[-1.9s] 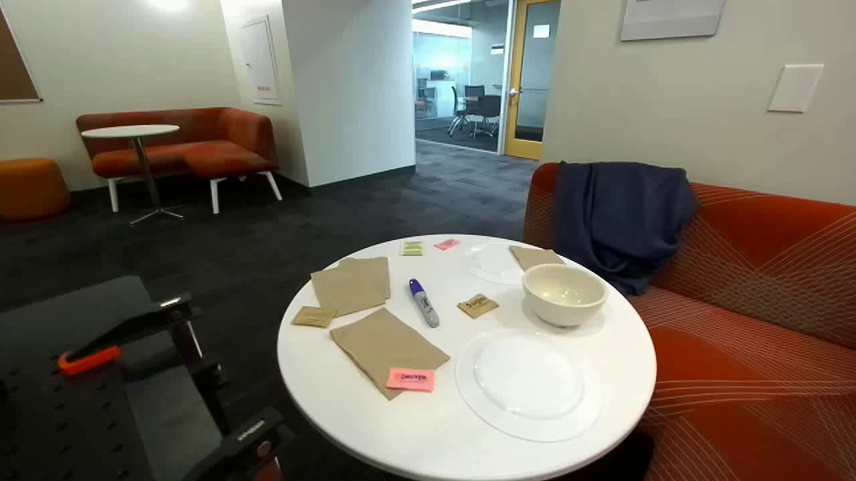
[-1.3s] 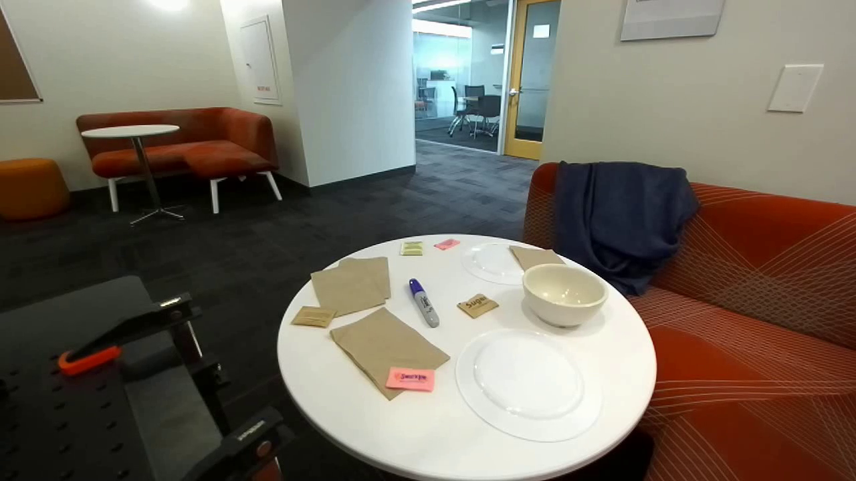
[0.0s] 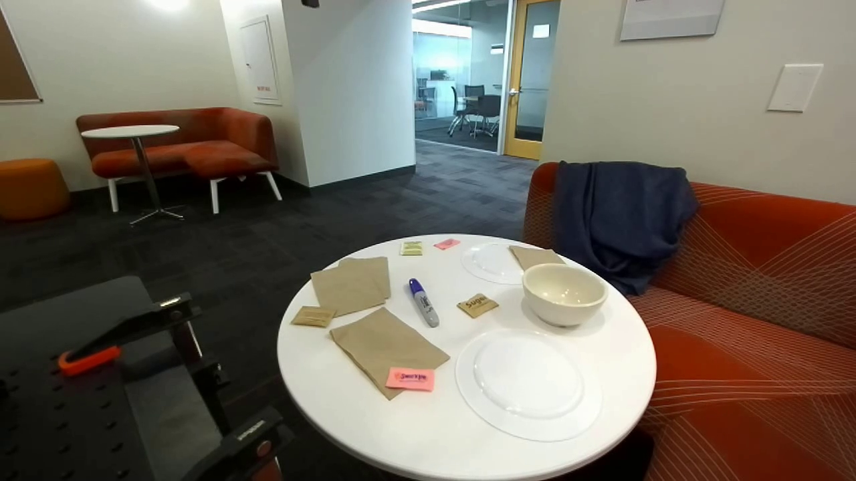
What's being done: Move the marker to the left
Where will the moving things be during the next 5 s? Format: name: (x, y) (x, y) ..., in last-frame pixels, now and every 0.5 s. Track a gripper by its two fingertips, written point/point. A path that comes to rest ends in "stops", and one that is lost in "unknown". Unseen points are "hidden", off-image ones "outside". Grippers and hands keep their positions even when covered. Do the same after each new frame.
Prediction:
gripper: outside/(317, 7) (407, 70)/(336, 82) (413, 128)/(338, 135) (413, 127)/(338, 134) (407, 140)/(339, 146) (400, 191)/(337, 190) (418, 223)/(357, 222) (430, 232)/(373, 237) (436, 245)/(382, 251) (435, 267)/(383, 273) (437, 277)/(387, 283)

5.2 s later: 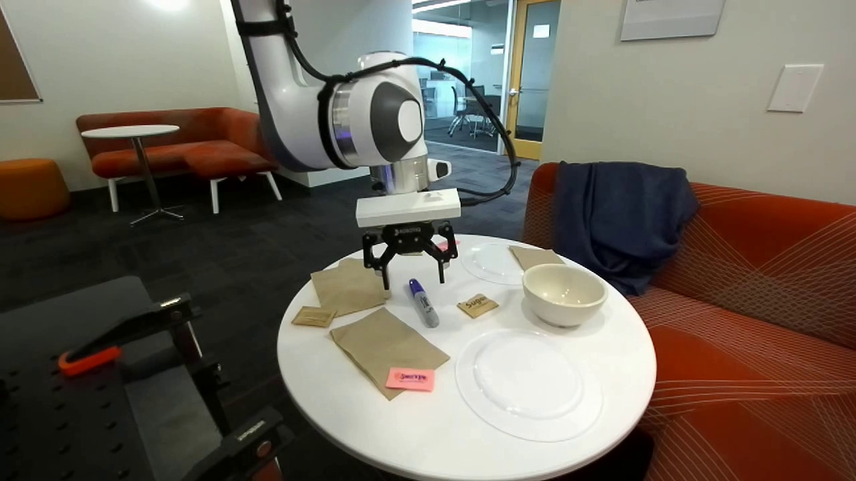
grey marker with blue cap: (423, 303) (423, 303) (423, 303) (426, 301) (426, 288) (423, 255) (413, 239) (412, 233) (416, 244) (418, 257) (419, 259)
gripper: (439, 280)/(390, 286) (442, 286)/(394, 292) (442, 289)/(406, 294) (433, 293)/(421, 295) (433, 285)/(420, 286) (435, 248)/(423, 248) (428, 233)/(418, 230) (424, 232)/(417, 227) (428, 245)/(422, 239) (433, 253)/(426, 244) (434, 244)/(416, 226)

